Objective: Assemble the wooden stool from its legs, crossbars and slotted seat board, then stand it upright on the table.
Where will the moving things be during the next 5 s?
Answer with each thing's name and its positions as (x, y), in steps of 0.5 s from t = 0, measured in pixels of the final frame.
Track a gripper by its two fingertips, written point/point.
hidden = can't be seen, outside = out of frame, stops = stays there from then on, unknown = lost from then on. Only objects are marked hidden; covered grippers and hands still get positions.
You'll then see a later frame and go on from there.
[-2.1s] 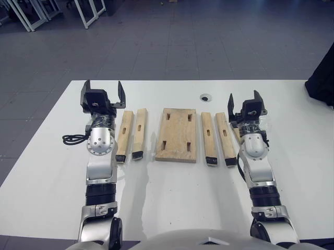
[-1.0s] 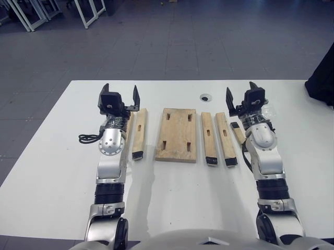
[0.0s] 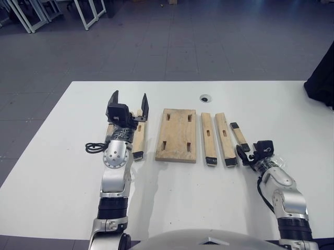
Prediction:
short wooden crossbar: (241, 137) (218, 114) (196, 91) (175, 82) (171, 99) (177, 98) (169, 98) (145, 103) (116, 118) stops
left gripper: (117, 90)/(145, 93) (131, 87)/(153, 86) (144, 83)/(161, 79) (157, 75)/(160, 74) (159, 78)/(169, 73) (160, 79)/(169, 79) (150, 80)/(159, 81) (127, 86)/(135, 87) (103, 102)/(110, 104) (102, 104)/(109, 106) (105, 104)/(112, 106)
right gripper: (237, 145)/(255, 144) (218, 125)/(230, 121) (199, 104)/(206, 99) (182, 97)/(188, 90) (180, 111)/(185, 103) (187, 112)/(192, 103) (190, 110)/(197, 100) (198, 105)/(209, 95) (203, 106)/(216, 101) (202, 108)/(216, 102) (201, 109)/(214, 103)

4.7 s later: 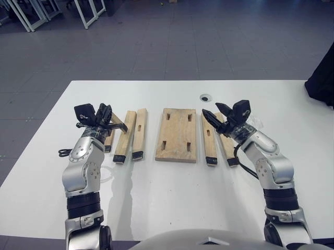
left gripper: (102, 104)/(110, 105) (107, 105)/(114, 107) (112, 106)/(118, 108) (112, 106)/(121, 112) (110, 105)/(122, 114) (107, 105)/(117, 107) (99, 95)/(107, 94) (98, 85)/(107, 84) (96, 71)/(106, 70) (82, 56)/(95, 56) (111, 140)/(126, 143)
right gripper: (202, 109)/(216, 103) (200, 109)/(214, 103) (198, 110)/(211, 103) (194, 111)/(207, 103) (192, 106)/(204, 99) (192, 97)/(205, 92) (192, 91)/(205, 87) (198, 86)/(211, 82) (208, 81)/(222, 78) (216, 83)/(230, 80) (210, 93)/(223, 91)

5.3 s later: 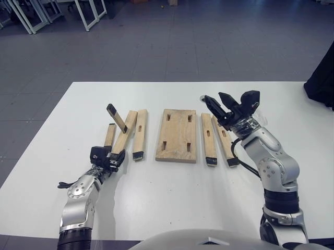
short wooden crossbar: (117, 118) (117, 118) (121, 118) (125, 79) (145, 89) (159, 93) (165, 83) (174, 71) (176, 67) (178, 72) (177, 82)
wooden stool leg: (124, 136) (124, 136) (127, 135) (154, 95) (177, 106) (191, 110) (199, 101) (210, 80) (213, 74) (214, 78) (210, 87)
slotted wooden seat board: (177, 135) (177, 135) (177, 135) (177, 135) (177, 135) (177, 135) (177, 135) (177, 135) (177, 135) (176, 140) (174, 155)
left gripper: (109, 147)/(125, 149) (111, 144)/(128, 147) (114, 145)/(128, 147) (138, 119)/(151, 121) (155, 131)/(165, 137) (162, 139)/(170, 147) (164, 137)/(172, 145) (153, 126)/(167, 135) (154, 130)/(164, 145) (159, 139)/(163, 155) (163, 154)/(162, 174)
right gripper: (205, 95)/(219, 93) (200, 96)/(214, 94) (200, 98)/(214, 95) (199, 96)/(207, 96) (198, 91)/(197, 93) (202, 84)/(198, 85) (208, 77)/(207, 74) (209, 68)/(213, 59) (209, 65)/(214, 55) (210, 70)/(215, 60) (205, 81)/(210, 71)

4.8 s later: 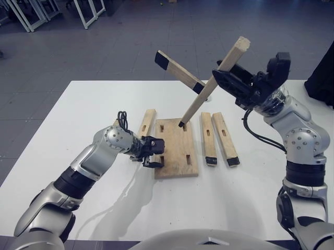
short wooden crossbar: (180, 73) (173, 96) (171, 111) (173, 119) (185, 120) (189, 119) stops
wooden stool leg: (216, 80) (201, 98) (198, 108) (200, 116) (211, 120) (215, 119) (216, 119) (214, 119) stops
slotted wooden seat board: (175, 148) (174, 165) (175, 165) (178, 166) (182, 169) (184, 169) (184, 169) (184, 169) (185, 168) stops
left gripper: (162, 147)/(163, 166) (164, 165)/(160, 185) (165, 164)/(162, 185) (167, 165)/(164, 185) (169, 165)/(166, 186) (170, 164)/(167, 185) (170, 163)/(168, 184) (170, 163)/(168, 185) (170, 163)/(170, 185) (171, 162)/(173, 184) (170, 162)/(173, 183)
right gripper: (212, 71)/(217, 62) (194, 96)/(199, 83) (192, 106)/(193, 94) (196, 113)/(195, 102) (202, 131)/(203, 120) (209, 120)/(212, 107) (234, 48)/(243, 37) (226, 50)/(237, 41) (220, 84)/(232, 77) (229, 133)/(247, 130) (221, 149)/(241, 145)

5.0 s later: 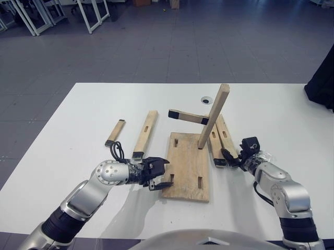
wooden stool leg: (226, 140) (227, 140) (227, 140) (226, 138) (219, 132) (212, 125) (202, 131) (190, 143) (182, 150) (178, 149) (153, 127)
left gripper: (170, 162)/(173, 183) (170, 162)/(173, 183) (166, 157)/(172, 176) (164, 152)/(172, 170) (166, 148)/(174, 163) (169, 143)/(176, 157) (170, 140)/(177, 152) (170, 139)/(179, 148) (171, 137)/(179, 145) (173, 136)/(176, 142) (149, 115)/(153, 121)
right gripper: (221, 149)/(241, 145) (225, 151)/(244, 147) (224, 151)/(241, 147) (223, 151)/(237, 147) (223, 151)/(234, 147) (223, 151)/(231, 147) (217, 159)/(223, 153) (207, 173)/(211, 162) (200, 179)/(204, 167) (197, 177)/(201, 164) (197, 181)/(199, 166)

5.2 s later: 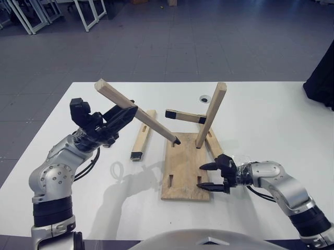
short wooden crossbar: (186, 117) (186, 118) (194, 120) (195, 120) (195, 120) (194, 120) (193, 121) (193, 121) (194, 122) (195, 124) (196, 124)
wooden stool leg: (211, 115) (211, 115) (218, 115) (220, 115) (220, 115) (219, 115) (218, 115) (218, 115) (218, 115) stops
wooden stool leg: (212, 141) (213, 142) (218, 142) stops
wooden stool leg: (137, 112) (142, 117) (151, 124) (160, 121) (164, 122) (163, 123) (165, 121) (168, 119) (171, 120) (172, 122) (173, 123)
slotted wooden seat board: (185, 167) (189, 168) (201, 170) (202, 170) (202, 170) (202, 170) (202, 170) (202, 170) (203, 170) stops
left gripper: (134, 101)/(138, 107) (140, 107)/(146, 115) (149, 115)/(154, 122) (160, 111)/(164, 120) (165, 112)/(168, 122) (164, 113)/(166, 124) (166, 111)/(168, 119) (170, 109)/(173, 117) (172, 110)/(175, 118) (174, 113)/(177, 122) (174, 114)/(177, 123)
right gripper: (197, 185)/(199, 168) (205, 187)/(202, 166) (220, 186)/(213, 166) (222, 186)/(214, 166) (222, 186)/(214, 166) (221, 186)/(213, 166) (221, 186)/(213, 167) (221, 186)/(213, 167) (211, 167)/(207, 146) (186, 119)/(194, 93) (179, 114)/(182, 92)

